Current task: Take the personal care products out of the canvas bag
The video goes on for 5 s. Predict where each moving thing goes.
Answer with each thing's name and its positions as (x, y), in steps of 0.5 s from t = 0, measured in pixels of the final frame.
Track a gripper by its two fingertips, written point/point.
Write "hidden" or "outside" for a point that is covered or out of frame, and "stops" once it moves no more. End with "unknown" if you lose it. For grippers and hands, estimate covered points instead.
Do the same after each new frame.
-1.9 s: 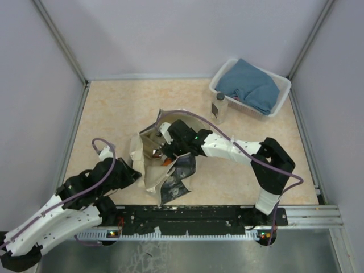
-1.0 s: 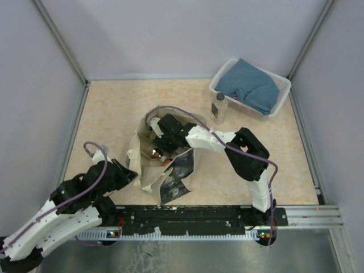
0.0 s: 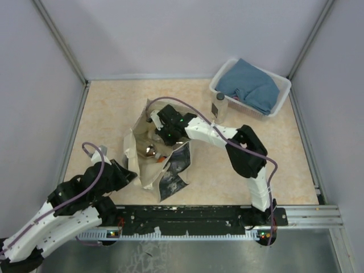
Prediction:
silver tube with white cap: (167, 138) (169, 124) (176, 106) (174, 102) (169, 97) (161, 95) (158, 95) (155, 95) (155, 94) (157, 90) (152, 76)
robot's left gripper: (135, 175)/(136, 174) (135, 175)/(136, 175) (135, 175)/(136, 174) (137, 154)/(140, 153) (145, 135)/(152, 137) (151, 124)/(160, 129) (163, 118)/(174, 124) (163, 111)/(174, 117) (168, 109)/(174, 112) (171, 110)/(175, 112) (166, 98)/(168, 99)
robot's right gripper: (167, 143)/(168, 142) (164, 123)/(165, 121) (173, 105)/(175, 104) (169, 102)/(171, 100) (164, 97)/(166, 96) (156, 94)/(158, 93) (153, 97)/(154, 96) (151, 101)/(152, 100) (150, 99)/(151, 98) (148, 107)/(156, 98) (176, 94)/(195, 85)

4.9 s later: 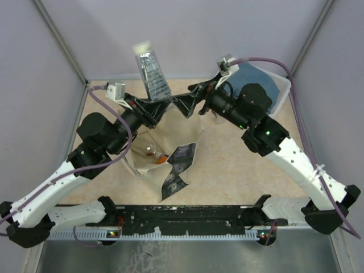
silver tube with white cap: (152, 75) (145, 84) (164, 107) (170, 111) (168, 113) (166, 115) (165, 117) (166, 114) (174, 100) (194, 92) (234, 100)
robot's left gripper: (167, 98)/(169, 99) (159, 104)/(160, 104) (163, 119)/(164, 118) (178, 128)/(178, 127) (168, 121)/(168, 119) (168, 125)/(168, 123) (168, 127)/(168, 125) (167, 125)/(167, 123) (169, 124)/(166, 106) (166, 127)/(159, 111) (161, 124)/(161, 113)
robot's right gripper: (170, 96)/(187, 86) (193, 104)/(216, 94) (195, 127)/(216, 114) (198, 138)/(216, 121) (182, 136)/(195, 118) (165, 131)/(176, 112) (158, 118)/(168, 103) (160, 111)/(162, 107) (168, 100)/(171, 95) (194, 91)/(198, 88) (236, 104)/(241, 103)

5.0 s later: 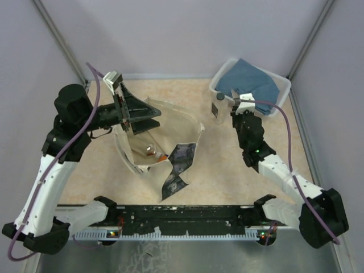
silver tube with white cap: (238, 101) (234, 109) (234, 110) (234, 112) stops
robot's left gripper: (159, 123)/(160, 112) (141, 126)/(153, 119) (137, 130)/(150, 122) (137, 130)/(150, 122) (137, 130)/(150, 123) (133, 130)/(146, 123) (114, 135)/(130, 125) (120, 159)/(131, 152) (131, 166)/(131, 166) (133, 174)/(133, 174) (137, 180)/(137, 180)
robot's right gripper: (237, 107)/(242, 106) (233, 112)/(237, 111) (231, 107)/(235, 107) (231, 111)/(235, 110) (227, 109)/(242, 107) (235, 107)/(257, 106) (206, 80)/(224, 73) (158, 116)/(171, 103) (143, 155)/(151, 142) (147, 172)/(156, 161) (147, 168)/(157, 156)

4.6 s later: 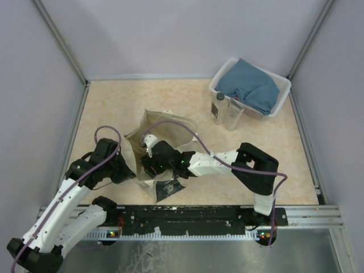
canvas bag: (160, 154) (162, 154) (163, 155) (161, 153) (158, 150) (152, 147) (150, 146) (151, 146) (150, 146) (147, 146) (139, 143)
small shiny amber bottle with white cap: hidden hidden (151, 151) (150, 150) (146, 150) (141, 148) (138, 150) (136, 154) (133, 156) (131, 157) (126, 156)
orange tube with blue cap: hidden hidden (162, 160) hidden hidden (148, 158) (150, 157) (152, 155) (152, 154) (149, 154) (142, 152)
robot's right gripper: (146, 171)/(156, 161) (148, 166)/(158, 154) (151, 148)/(161, 136) (142, 151)/(149, 139) (138, 152)/(146, 140) (129, 149)/(135, 139) (129, 141)/(129, 140) (139, 153)/(141, 148) (133, 154)/(138, 143) (120, 161)/(125, 147) (117, 150)/(119, 146)

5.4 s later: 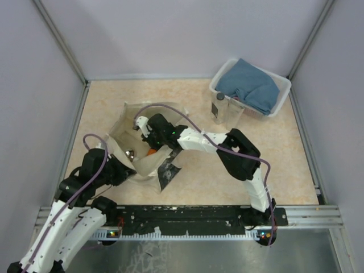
canvas bag: (147, 145) (149, 146) (149, 146) (148, 148) (145, 149) (144, 149) (142, 148) (142, 147) (142, 147) (141, 146) (139, 145)
small shiny amber bottle with white cap: (130, 155) (134, 153) (133, 155) (132, 156) (131, 157) hidden hidden hidden (129, 162) (128, 163) (127, 165)
robot's left gripper: (135, 172)/(135, 172) (136, 173)/(136, 173) (129, 176)/(129, 176) (130, 183)/(130, 183) (129, 180)/(129, 180) (128, 180)/(128, 180) (127, 180)/(127, 180) (129, 180)/(129, 180) stops
robot's right gripper: (151, 146)/(151, 145) (156, 147)/(160, 140) (135, 140)/(139, 133) (113, 145)/(118, 136) (124, 159)/(129, 150) (134, 164)/(140, 154) (128, 169)/(134, 160) (124, 165)/(129, 156) (118, 164)/(124, 153) (115, 165)/(121, 153) (122, 175)/(125, 161)

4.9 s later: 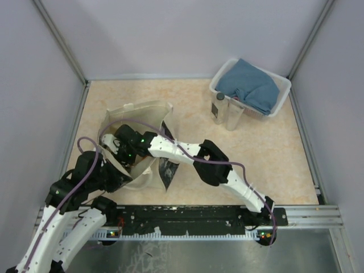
canvas bag: (139, 145) (139, 144) (142, 146) (160, 149) (162, 153) (163, 154) (162, 154) (164, 152) stops
small shiny amber bottle with white cap: (127, 165) (127, 167) (132, 166) (156, 151) (160, 147) (162, 147) (153, 143) (150, 142) (144, 140) stops
robot's left gripper: (131, 179)/(131, 179) (132, 179)/(132, 179) (131, 177)/(131, 177) (137, 173)/(137, 173) (142, 169)/(142, 169) (143, 169)/(143, 169) (139, 166)/(142, 164) stops
robot's right gripper: (121, 174)/(124, 160) (121, 175)/(125, 161) (128, 169)/(134, 156) (150, 151)/(158, 140) (148, 142)/(156, 129) (147, 130)/(151, 123) (147, 129)/(148, 128) (153, 159)/(160, 146) (141, 156)/(150, 139) (151, 162)/(161, 146) (145, 164)/(155, 149)

